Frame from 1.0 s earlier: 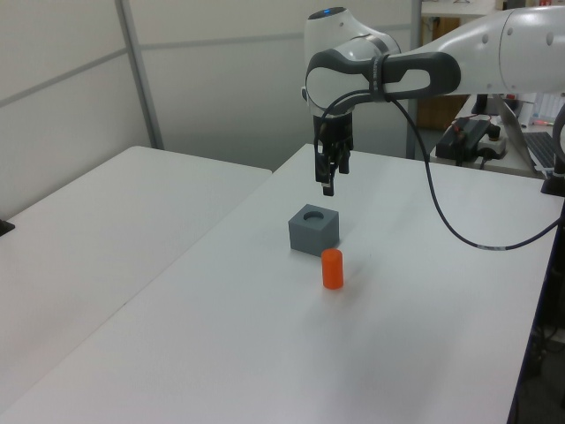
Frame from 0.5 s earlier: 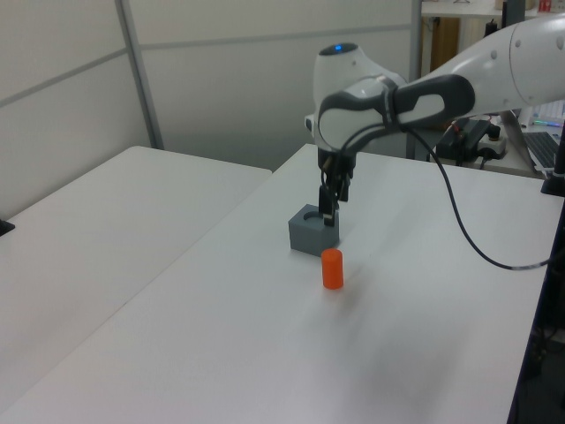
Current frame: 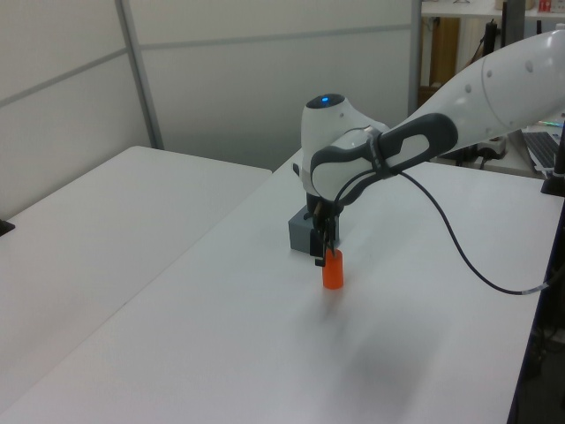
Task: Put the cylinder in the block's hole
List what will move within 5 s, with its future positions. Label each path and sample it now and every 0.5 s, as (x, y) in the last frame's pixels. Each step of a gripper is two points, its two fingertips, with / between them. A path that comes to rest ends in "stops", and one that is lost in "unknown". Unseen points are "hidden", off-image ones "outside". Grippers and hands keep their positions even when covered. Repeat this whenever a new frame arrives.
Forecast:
orange cylinder: (332, 269) (332, 269) (332, 269) (319, 231) (312, 190) (308, 191) (316, 197) (319, 200) (318, 200) (317, 204) (315, 209)
gripper: (331, 238)/(321, 263) (332, 246)/(326, 267) (331, 251)/(327, 265) (314, 206)/(306, 218) (319, 172)/(310, 182) (314, 173)/(304, 184) (323, 180)/(313, 191) (324, 181)/(315, 193) (323, 182)/(314, 194) (320, 185)/(311, 197) (321, 190)/(310, 204)

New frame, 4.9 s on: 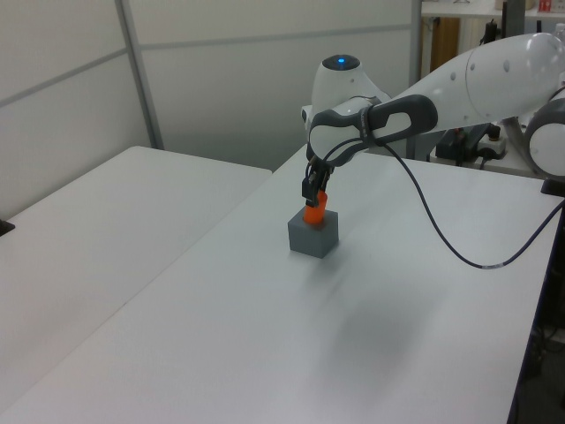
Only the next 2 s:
gripper: (321, 191)/(311, 204) (329, 180)/(313, 201) (339, 177)/(325, 198) (333, 186)/(320, 207) (334, 185)/(321, 206)

